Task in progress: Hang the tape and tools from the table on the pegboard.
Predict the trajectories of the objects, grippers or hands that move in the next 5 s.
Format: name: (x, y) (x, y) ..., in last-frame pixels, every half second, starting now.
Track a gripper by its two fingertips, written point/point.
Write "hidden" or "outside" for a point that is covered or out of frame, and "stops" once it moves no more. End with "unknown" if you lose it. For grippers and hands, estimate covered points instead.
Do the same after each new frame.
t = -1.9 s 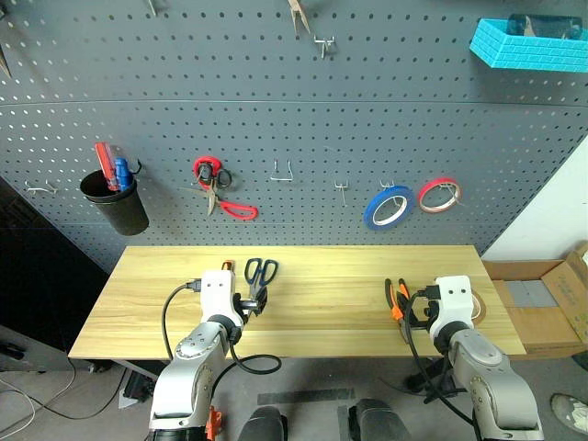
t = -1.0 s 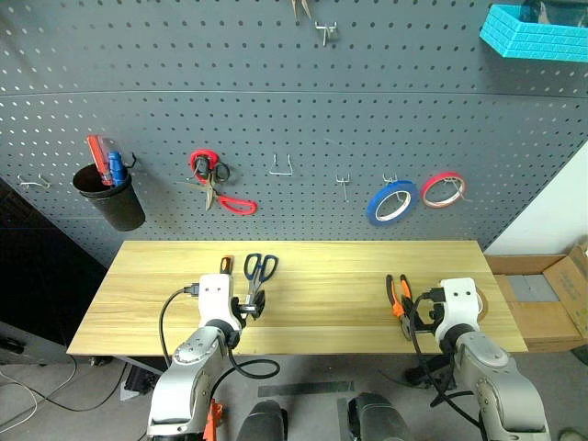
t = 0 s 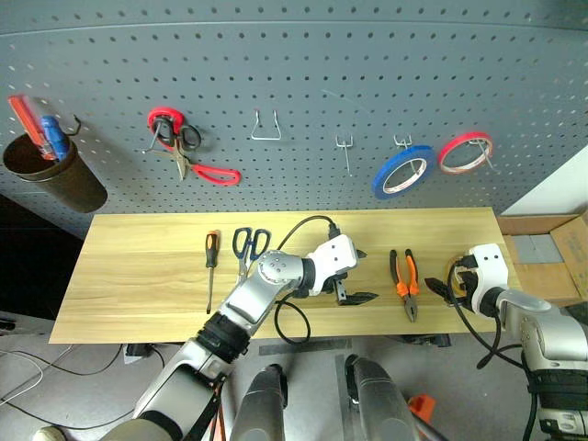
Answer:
yellow tape roll: (469, 274) (469, 265) (466, 261) (457, 263) (459, 258) (443, 261) (395, 223) (357, 202) (348, 207) (342, 201) (333, 191)
orange-handled pliers: (406, 283) (406, 275) (404, 271) (403, 271) (403, 271) (399, 278) (399, 292) (401, 299) (401, 300) (401, 300) (396, 289)
blue-handled scissors: (246, 258) (243, 254) (240, 252) (238, 252) (239, 252) (241, 260) (249, 271) (254, 276) (254, 277) (254, 277) (249, 271)
orange and black screwdriver: (210, 268) (206, 263) (201, 261) (199, 262) (201, 262) (206, 272) (216, 281) (221, 284) (221, 285) (222, 285) (214, 280)
left gripper: (367, 255)/(379, 295) (396, 258)/(404, 300) (407, 256)/(414, 300) (402, 252)/(413, 294) (387, 241)/(399, 281) (335, 242)/(358, 275) (295, 231)/(330, 254) (296, 219)/(332, 240) (301, 217)/(336, 238) (302, 217)/(336, 238) (299, 259)/(329, 285)
right gripper: (424, 279)/(470, 263) (433, 275)/(473, 256) (426, 271)/(469, 255) (434, 270)/(447, 266) (437, 270)/(447, 266) (419, 281)/(426, 273) (371, 249)/(376, 238) (340, 229)/(345, 220) (336, 234)/(344, 224) (337, 245)/(352, 216) (354, 277)/(377, 250)

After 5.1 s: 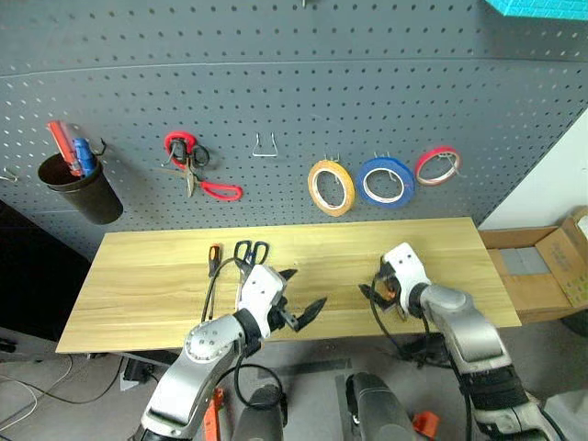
yellow tape roll: (331, 188) (345, 172) (346, 168) (347, 168) (343, 168) (357, 181) (355, 194) (356, 194) (357, 187) (352, 185) (347, 182)
orange-handled pliers: (394, 287) (405, 281) (407, 277) (404, 280) (379, 293) (305, 192) (287, 89) (296, 99) (296, 138) (285, 133) (273, 126)
blue-handled scissors: (247, 269) (247, 259) (245, 257) (246, 257) (243, 258) (255, 260) (262, 266) (262, 266) (262, 267) (257, 267) (252, 266)
orange and black screwdriver: (212, 279) (211, 270) (209, 267) (211, 267) (207, 268) (219, 267) (226, 274) (226, 274) hidden hidden (217, 275)
left gripper: (298, 270)/(327, 297) (305, 279)/(334, 313) (306, 288)/(337, 323) (307, 288)/(338, 323) (305, 288)/(335, 323) (257, 257)/(300, 277) (237, 193)/(286, 203) (234, 189)/(281, 196) (235, 198)/(281, 206) (222, 229)/(270, 234) (206, 269)/(258, 269)
right gripper: (358, 285)/(382, 259) (386, 265)/(409, 251) (394, 261)/(415, 255) (392, 269)/(411, 262) (364, 296)/(384, 274) (290, 202)/(317, 171) (264, 89)/(304, 62) (275, 95)/(311, 74) (277, 137)/(310, 120) (287, 186)/(318, 155) (301, 248)/(329, 199)

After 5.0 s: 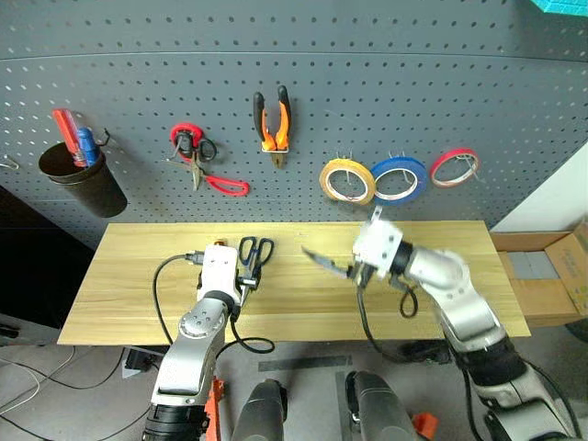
yellow tape roll: (347, 182) (341, 176) (338, 172) (338, 172) (351, 173) (355, 196) (354, 206) (353, 207) (353, 208) (353, 186) (348, 171)
orange-handled pliers: (273, 126) (265, 117) (260, 111) (260, 111) (277, 110) (294, 143) (297, 156) (296, 158) (295, 160) (284, 130) (270, 108)
blue-handled scissors: (252, 266) (249, 262) (249, 260) (244, 265) (241, 260) (196, 209) (194, 191) (210, 192) (226, 194) (208, 165) (187, 150)
orange and black screwdriver: (217, 275) (211, 272) (209, 270) (209, 270) (217, 267) (230, 280) (233, 286) (233, 287) (232, 289) (222, 274) (211, 266)
left gripper: (206, 269)/(258, 269) (207, 276)/(253, 275) (210, 278)/(248, 278) (228, 283)/(243, 284) (228, 282)/(236, 284) (183, 237)/(196, 239) (174, 223)/(198, 225) (178, 230)/(216, 231) (182, 237)/(233, 238) (172, 246)/(223, 250) (179, 249)/(221, 251)
right gripper: (301, 248)/(329, 199) (297, 301)/(307, 250) (289, 327)/(294, 276) (293, 329)/(299, 276) (312, 308)/(325, 255) (323, 278)/(340, 227) (324, 261)/(342, 211) (324, 258)/(343, 209) (324, 256)/(345, 207) (292, 273)/(304, 222) (281, 286)/(288, 237)

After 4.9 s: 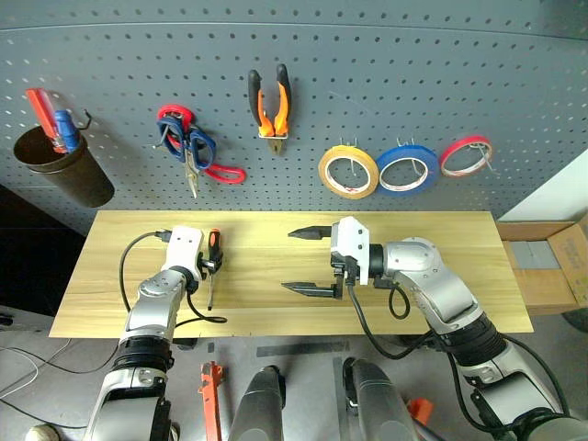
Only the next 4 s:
yellow tape roll: (348, 172) (348, 167) (350, 170) (352, 177) (354, 185) (354, 187) (353, 187) (351, 191) (350, 194)
orange-handled pliers: (271, 109) (266, 104) (271, 107) (278, 118) (286, 128) (286, 130) (286, 130) (288, 138) (288, 143)
blue-handled scissors: (188, 151) (183, 147) (188, 148) (198, 155) (209, 162) (210, 164) (210, 164) (215, 170) (219, 174)
orange and black screwdriver: (212, 266) (206, 264) (190, 245) (132, 169) (74, 93) (72, 120) (79, 150) (93, 156) (103, 160)
left gripper: (171, 249)/(221, 252) (202, 249)/(217, 251) (188, 236)/(200, 238) (128, 162)/(141, 163) (68, 87)/(82, 88) (49, 110)/(89, 110) (40, 144)/(110, 138) (144, 198)/(206, 195) (223, 236)/(276, 238)
right gripper: (281, 284)/(288, 235) (283, 289)/(291, 241) (283, 272)/(298, 227) (258, 230)/(284, 188) (232, 188)/(269, 150) (231, 202)/(264, 162) (245, 222)/(271, 178) (319, 240)/(357, 215) (370, 252)/(418, 243)

